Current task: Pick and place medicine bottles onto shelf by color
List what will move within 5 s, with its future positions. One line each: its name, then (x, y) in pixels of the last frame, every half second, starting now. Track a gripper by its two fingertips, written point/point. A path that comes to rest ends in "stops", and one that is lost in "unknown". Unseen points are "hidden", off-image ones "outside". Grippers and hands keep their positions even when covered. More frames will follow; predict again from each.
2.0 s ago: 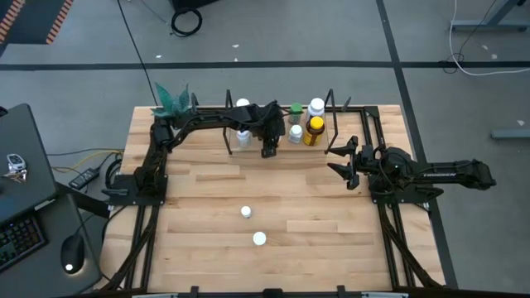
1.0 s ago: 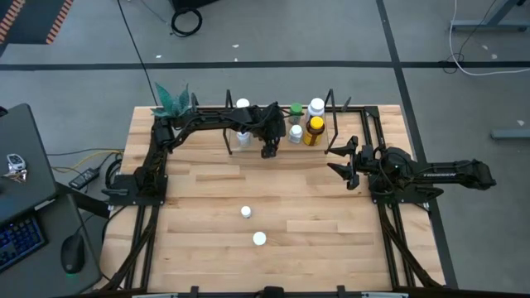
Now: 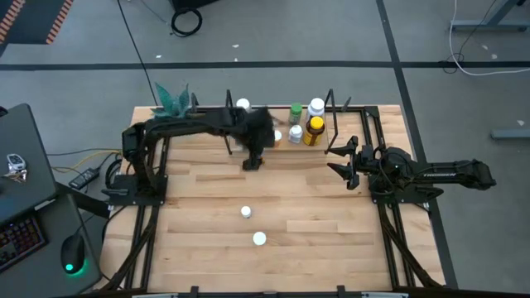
robot's left gripper: (266, 147)/(264, 165) (251, 190)/(248, 205) (237, 200)/(235, 213) (229, 207)/(228, 218) (233, 212)/(232, 229) (238, 212)/(237, 230) (239, 211)/(236, 229) (241, 210)/(237, 229) (250, 218)/(244, 236) (259, 227)/(252, 244) (264, 232)/(256, 248)

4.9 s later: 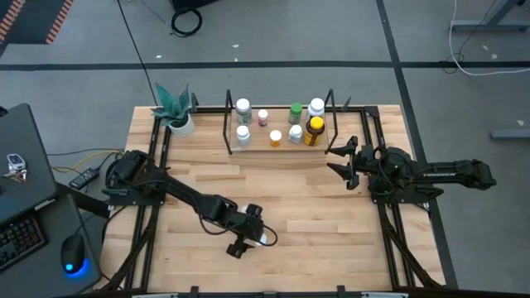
robot's left gripper: (262, 231)/(255, 247) (267, 233)/(259, 249) (270, 234)/(262, 251) (270, 235)/(263, 249) (269, 237)/(263, 247) (269, 236)/(263, 247) (266, 233)/(260, 247) (265, 231)/(259, 247) (256, 228)/(251, 245) (250, 229)/(245, 244) (244, 232)/(243, 245)

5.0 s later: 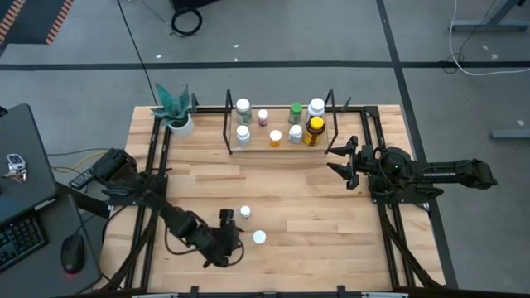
tall orange pill bottle with white cap: (259, 237) (259, 237) (259, 237) (259, 237) (259, 237) (259, 237) (258, 237) (258, 236) (264, 228) (271, 214) (278, 199)
small white medicine bottle: (246, 212) (246, 212) (246, 212) (246, 212) (246, 212) (246, 212) (246, 212) (246, 212) (246, 212) (248, 205) (256, 190)
robot's left gripper: (244, 232)/(243, 245) (243, 232)/(245, 242) (253, 247)/(256, 257) (252, 242)/(258, 254) (255, 233)/(264, 250) (257, 231)/(266, 244) (259, 231)/(266, 241) (260, 231)/(266, 239) (265, 223)/(271, 232) (271, 209)/(278, 217) (278, 192)/(285, 200)

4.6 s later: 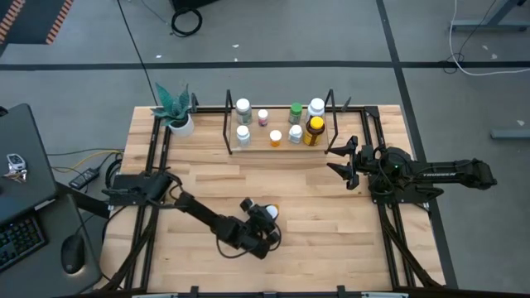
tall orange pill bottle with white cap: (272, 211) (280, 196) (287, 180) (285, 168) (284, 155) (286, 153) (289, 153) (287, 153) (280, 152) (278, 151) (277, 149)
small white medicine bottle: (248, 204) (258, 186) (267, 169) (266, 168) (266, 168) (266, 168) (266, 168) hidden hidden hidden hidden
robot's left gripper: (272, 206)/(278, 213) (279, 189)/(286, 196) (286, 175)/(294, 182) (282, 165)/(290, 170) (280, 149)/(289, 154) (283, 151)/(292, 154) (291, 151)/(300, 155) (282, 150)/(291, 153) (276, 149)/(285, 152) (273, 147)/(282, 150) (273, 144)/(282, 147)

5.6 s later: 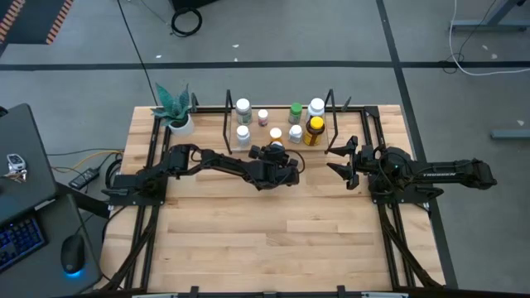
robot's left gripper: (272, 142)/(281, 145) (272, 140)/(281, 143) (272, 138)/(281, 141) (274, 136)/(282, 139) (275, 137)/(283, 140) (274, 138)/(284, 141) (273, 139)/(284, 143) (274, 144)/(286, 149) (271, 145)/(282, 150) (275, 144)/(279, 152) (271, 147)/(272, 153)

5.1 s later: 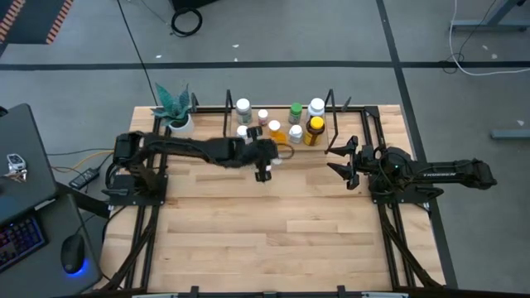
robot's left gripper: (272, 148)/(273, 153) (266, 138)/(266, 141) (269, 115)/(271, 126) (273, 114)/(274, 125) (273, 120)/(272, 131) (275, 119)/(273, 130) (275, 116)/(274, 127) (271, 116)/(270, 127) (280, 99)/(283, 109) (272, 120)/(274, 129) (257, 141)/(257, 145)
robot's right gripper: (327, 163)/(327, 149) (328, 155)/(329, 144) (323, 163)/(325, 150) (323, 161)/(324, 148) (323, 154)/(326, 140) (323, 154)/(326, 141) (323, 154)/(326, 141) (323, 155)/(326, 141) (328, 146)/(331, 132) (331, 145)/(332, 133) (318, 147)/(321, 135)

